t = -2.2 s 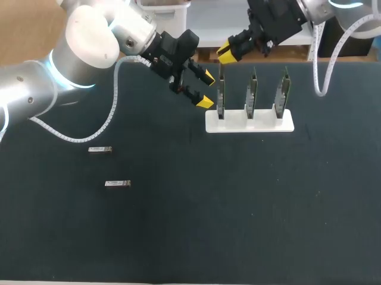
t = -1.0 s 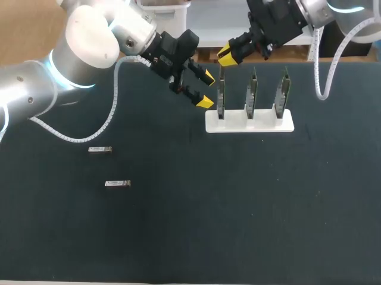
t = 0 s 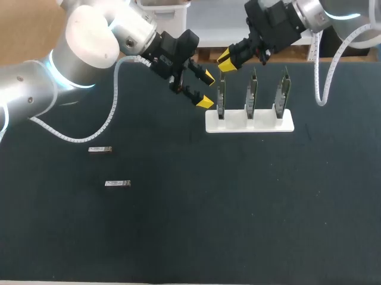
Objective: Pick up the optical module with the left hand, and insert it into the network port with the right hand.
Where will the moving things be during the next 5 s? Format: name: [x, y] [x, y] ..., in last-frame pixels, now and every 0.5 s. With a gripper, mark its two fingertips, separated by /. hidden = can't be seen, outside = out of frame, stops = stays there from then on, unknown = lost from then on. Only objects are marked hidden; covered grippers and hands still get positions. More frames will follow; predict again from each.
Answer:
silver optical module: [222, 71] [222, 73] [222, 76] [221, 78] [221, 80] stops
robot's right gripper: [221, 68]/[221, 65] [220, 71]/[218, 59] [224, 67]/[222, 60] [221, 68]/[221, 68] [219, 71]/[219, 71] [220, 73]/[220, 73] [218, 64]/[218, 64] [250, 56]/[250, 55] [266, 65]/[266, 65] [268, 68]/[268, 68] [269, 68]/[269, 68]

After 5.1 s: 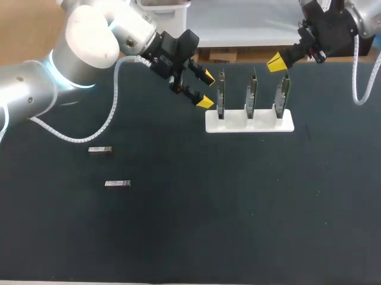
silver optical module: [100, 150] [100, 150] [100, 150] [100, 150] [100, 150] [100, 150] [100, 150] [100, 150] [100, 150] [104, 142] [108, 134]
robot's left gripper: [212, 84]/[211, 104] [212, 84]/[211, 104] [209, 84]/[206, 106] [172, 93]/[169, 115] [126, 121]/[125, 146] [106, 135]/[105, 162] [91, 141]/[91, 167] [92, 140]/[90, 166] [93, 143]/[91, 168] [92, 149]/[91, 163] [92, 152]/[92, 156]
robot's right gripper: [269, 69]/[269, 69] [270, 73]/[268, 69] [273, 81]/[266, 63] stops

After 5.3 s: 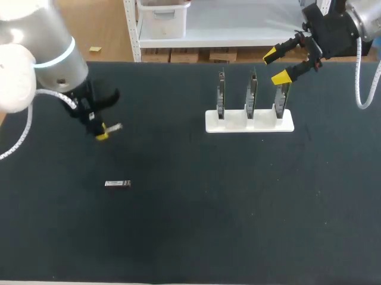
silver optical module: [111, 129] [150, 86] [190, 42] [225, 29] [243, 37] [254, 50] [258, 54] [257, 55] [257, 57] [258, 59] [258, 60]
robot's left gripper: [103, 133]/[103, 136] [134, 82]/[134, 86] [183, 40]/[184, 43] [228, 39]/[228, 42] [243, 46]/[243, 49] [255, 60]/[256, 63] [258, 64]/[259, 67] [257, 65]/[258, 68] [257, 68]/[258, 71] [258, 69]/[259, 72] [258, 71]/[259, 74]

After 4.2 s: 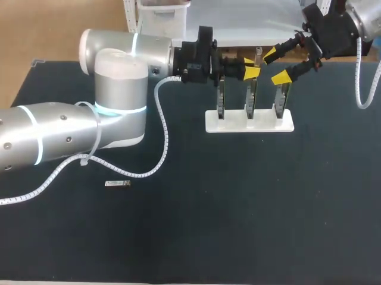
robot's left gripper: [258, 68]/[258, 71] [258, 70]/[259, 73] [258, 71]/[259, 74] [258, 71]/[259, 74] [258, 71]/[259, 74] [258, 71]/[259, 74] [258, 71]/[259, 74] [259, 71]/[259, 74] [258, 68]/[260, 77] [249, 59]/[253, 80] [246, 62]/[250, 85]
robot's right gripper: [273, 81]/[265, 63] [273, 81]/[265, 63] [273, 81]/[265, 62] [273, 70]/[266, 50] [265, 71]/[259, 50] [262, 71]/[256, 49] [260, 65]/[257, 50] [259, 59]/[258, 56] stops

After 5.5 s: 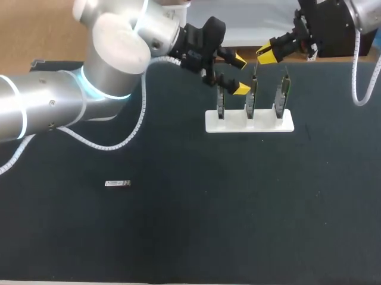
robot's left gripper: [244, 67]/[247, 90] [245, 70]/[247, 92] [245, 71]/[247, 94] [244, 74]/[246, 96] stops

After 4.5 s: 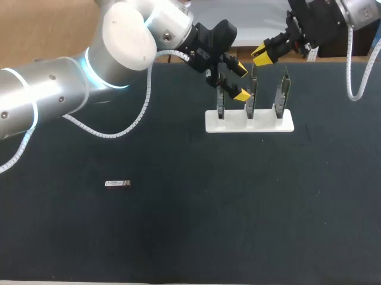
silver optical module: [254, 66] [254, 67] [254, 69] [254, 71] [254, 72] [254, 72] [254, 72] [254, 72] [254, 75] [254, 79] [254, 81]
robot's right gripper: [255, 62]/[254, 59] [255, 62]/[254, 59] [256, 64]/[255, 61] [256, 68]/[255, 64] [255, 70]/[253, 59] [260, 64]/[255, 46] [255, 57]/[255, 53] [254, 57]/[254, 57] [253, 65]/[253, 65] [253, 71]/[253, 71] [252, 72]/[252, 72]

